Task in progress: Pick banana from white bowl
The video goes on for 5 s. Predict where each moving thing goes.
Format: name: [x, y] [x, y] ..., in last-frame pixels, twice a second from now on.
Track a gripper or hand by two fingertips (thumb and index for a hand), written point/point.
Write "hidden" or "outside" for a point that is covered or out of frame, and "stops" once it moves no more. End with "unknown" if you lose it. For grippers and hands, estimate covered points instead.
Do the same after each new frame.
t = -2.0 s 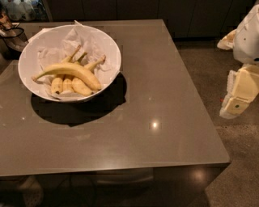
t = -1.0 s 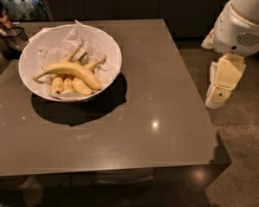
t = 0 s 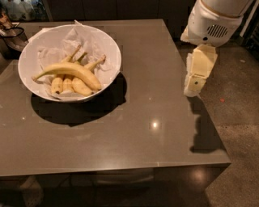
robot gripper: [190, 95]/[190, 72] [174, 85]/[173, 62] [150, 75]/[148, 51] [143, 72]/[142, 48] [124, 69]/[124, 47] [107, 66]/[107, 45] [98, 64]/[100, 44] [84, 65]/[86, 46] [76, 69]/[80, 51] [71, 73]/[78, 56] [68, 77]/[79, 61]

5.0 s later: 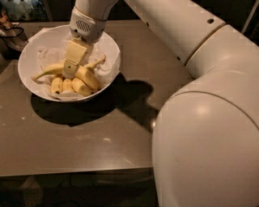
long yellow banana: [72, 72] [72, 72] [72, 72] [72, 72] [72, 72] [71, 72] [70, 74] [69, 74] [69, 74] [63, 68] [56, 63]
robot gripper: [68, 77]/[79, 61] [68, 79]/[81, 63] [70, 80]/[84, 65] [71, 81]/[85, 67] [72, 83]/[87, 69] [76, 82]/[86, 71] [78, 81]/[85, 72] [77, 81]/[85, 72] [77, 80]/[84, 72] [71, 73]/[78, 64] [64, 65]/[72, 58]

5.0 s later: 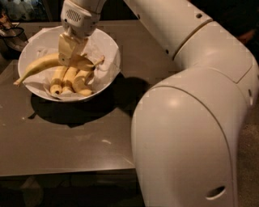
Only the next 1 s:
long yellow banana: [56, 63] [48, 57] [47, 57]
robot gripper: [64, 65]/[72, 58] [56, 60]/[65, 51] [55, 59]/[64, 51]
human hand: [238, 38]/[242, 44] [132, 19]/[140, 18] outside

